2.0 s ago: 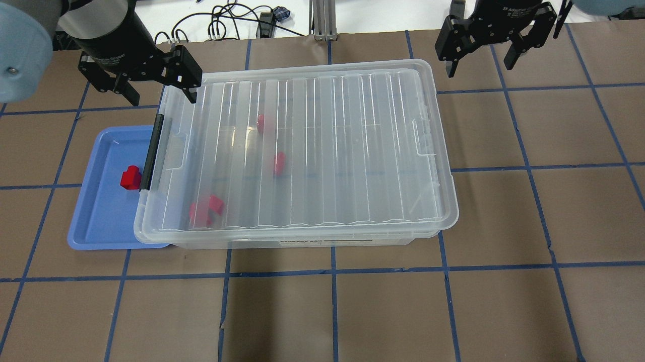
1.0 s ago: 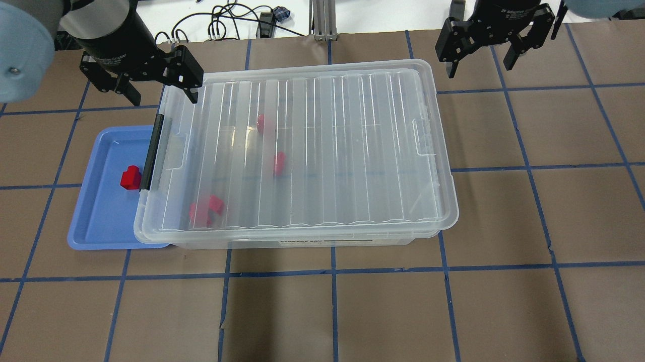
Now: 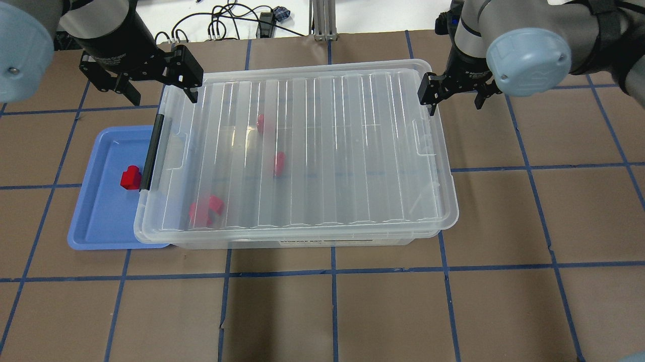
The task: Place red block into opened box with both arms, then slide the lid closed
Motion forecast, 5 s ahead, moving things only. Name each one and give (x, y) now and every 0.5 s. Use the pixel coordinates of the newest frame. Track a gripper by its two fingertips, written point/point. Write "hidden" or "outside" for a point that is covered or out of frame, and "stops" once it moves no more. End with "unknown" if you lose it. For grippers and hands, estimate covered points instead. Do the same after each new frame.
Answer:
clear plastic lid: (296, 149) (300, 149) (304, 149) (327, 147) (362, 145) (388, 144) (401, 144) stops
robot's left gripper: (141, 101)/(193, 98) (141, 101)/(194, 98) (141, 101)/(193, 98) (141, 101)/(194, 98) (143, 100)/(195, 97) (142, 108)/(193, 105) (127, 122)/(177, 120) (100, 141)/(144, 140) (99, 157)/(133, 159) (99, 170)/(131, 173) (110, 184)/(141, 182)
robot's right gripper: (433, 111)/(476, 105) (430, 122)/(472, 116) (434, 130)/(476, 124) (458, 131)/(502, 122) (492, 125)/(539, 119) (519, 122)/(567, 119) (532, 122)/(582, 120) (523, 104)/(574, 102) (462, 75)/(516, 75) (442, 92)/(496, 93) (441, 98)/(496, 100)

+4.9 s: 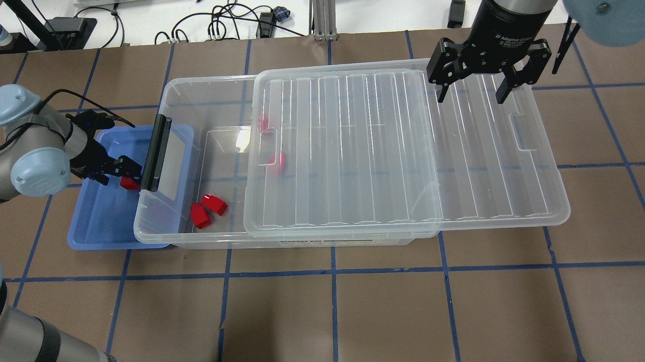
red block: (131, 178) (131, 178) (135, 155) (140, 129) (173, 123) (202, 138) (212, 154) (217, 165) (220, 172) (223, 179) (223, 179)
robot's left gripper: (108, 182)/(139, 181) (121, 187)/(146, 185) (121, 160)/(134, 161) (119, 123)/(133, 123) (174, 126)/(189, 125) (202, 144)/(216, 143) (210, 160)/(223, 159) (213, 168)/(226, 168) (203, 161)/(228, 160) (192, 137)/(223, 135) (163, 102)/(210, 98)
robot's right gripper: (441, 98)/(495, 100) (442, 99)/(497, 100) (442, 99)/(497, 100) (442, 99)/(496, 100) (442, 99)/(496, 100) (442, 99)/(496, 100) (442, 99)/(496, 100) (442, 99)/(496, 100) (442, 99)/(496, 100) (442, 99)/(497, 100) (456, 97)/(511, 97)

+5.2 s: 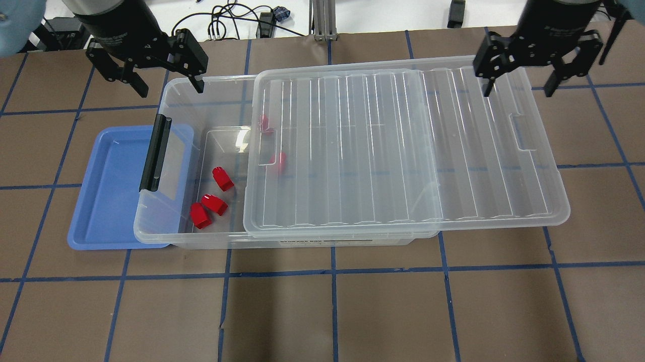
clear plastic lid: (402, 144) (402, 144) (402, 144) (402, 144) (387, 144) (356, 145) (325, 147) (306, 148) stops
robot's left gripper: (148, 93)/(199, 88) (122, 95)/(177, 91) (132, 116)/(185, 112) (137, 126)/(189, 123) (138, 130)/(190, 127) (138, 123)/(190, 120) (136, 120)/(188, 117) (134, 120)/(186, 117) (129, 117)/(182, 117) stops
robot's right gripper: (490, 92)/(547, 93) (580, 100)/(636, 99) (566, 132)/(615, 130) (554, 139)/(601, 138) (536, 141)/(581, 140) (502, 138)/(546, 136) (470, 135)/(514, 132) (453, 135)/(496, 131) (459, 116)/(505, 111) (442, 83)/(496, 80) (429, 92)/(482, 88)

